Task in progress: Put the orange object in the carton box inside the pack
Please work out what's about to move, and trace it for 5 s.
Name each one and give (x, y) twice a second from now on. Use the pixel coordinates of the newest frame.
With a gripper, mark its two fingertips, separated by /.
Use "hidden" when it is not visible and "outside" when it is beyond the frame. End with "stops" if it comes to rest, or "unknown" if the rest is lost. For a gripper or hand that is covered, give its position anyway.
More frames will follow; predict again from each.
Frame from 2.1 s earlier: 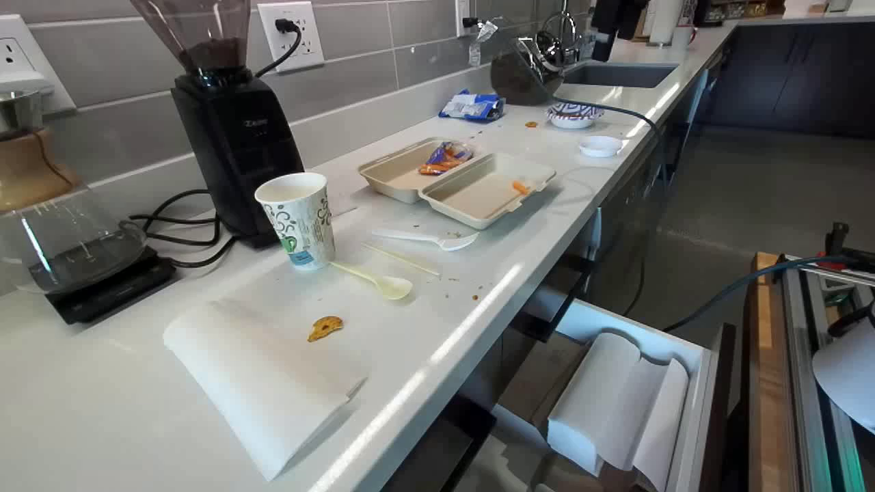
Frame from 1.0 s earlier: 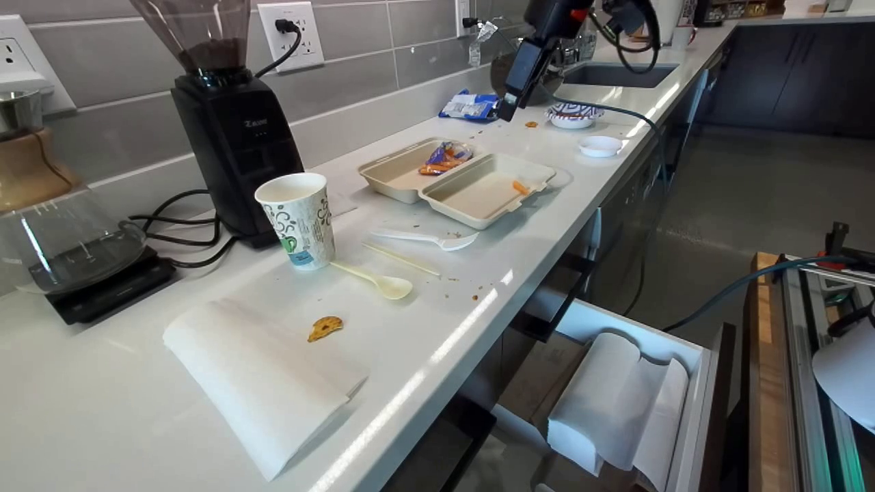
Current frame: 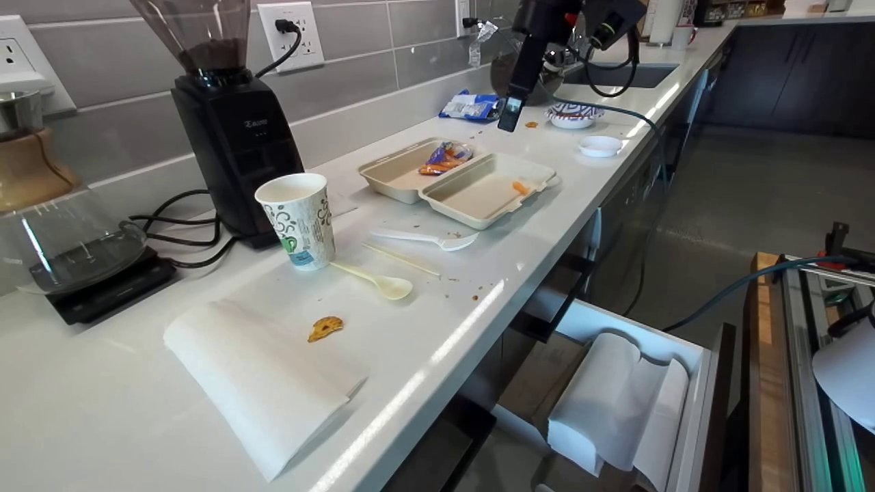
gripper: (507, 130)/(506, 131) (534, 131)/(533, 138) (547, 131)/(544, 142) (541, 139)/(535, 155) (531, 151)/(514, 168) (530, 159)/(510, 177) (532, 164)/(511, 183) (530, 167)/(508, 185) (521, 179)/(511, 187) (523, 182)/(511, 192) (518, 186)/(515, 189)

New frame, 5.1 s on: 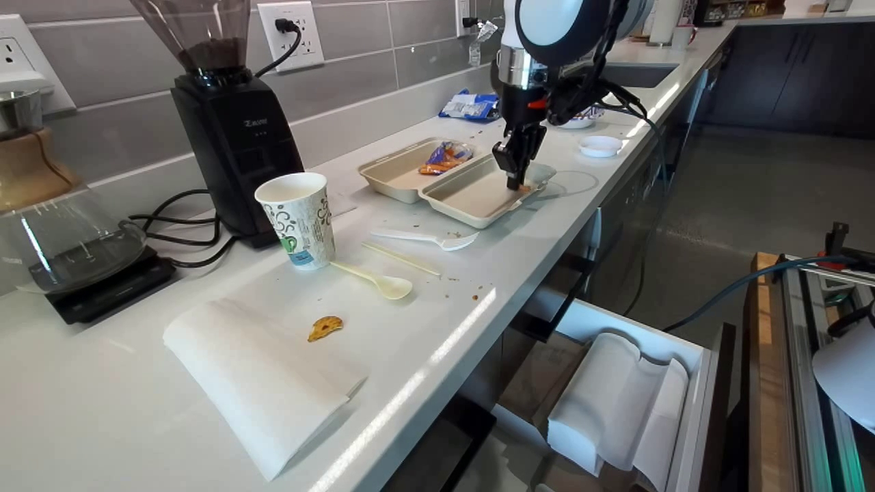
small orange baby carrot: (521, 187) (511, 151) (491, 131) (481, 135) (472, 140) (464, 146) (458, 149) (454, 150) stops
gripper: (517, 185)/(514, 187) (506, 149)/(503, 151) (488, 129)/(485, 131) (477, 133)/(474, 134) (468, 138)/(465, 139) (462, 143)/(459, 145) (458, 147)/(455, 148) (453, 147)/(450, 148) (450, 148)/(446, 150) (454, 144)/(445, 149) (445, 136)/(445, 136)

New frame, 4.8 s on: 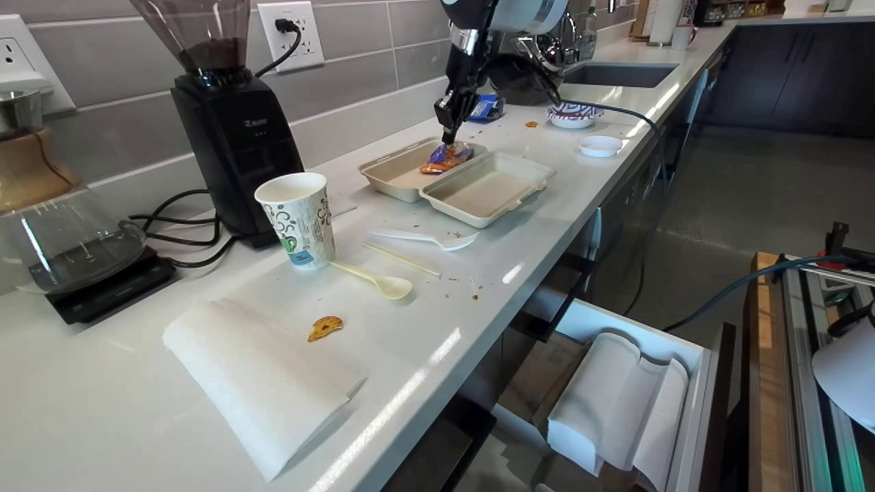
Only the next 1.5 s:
gripper: (449, 142)/(448, 143) (445, 126)/(445, 127) (477, 112)/(464, 118) (494, 96)/(470, 106)

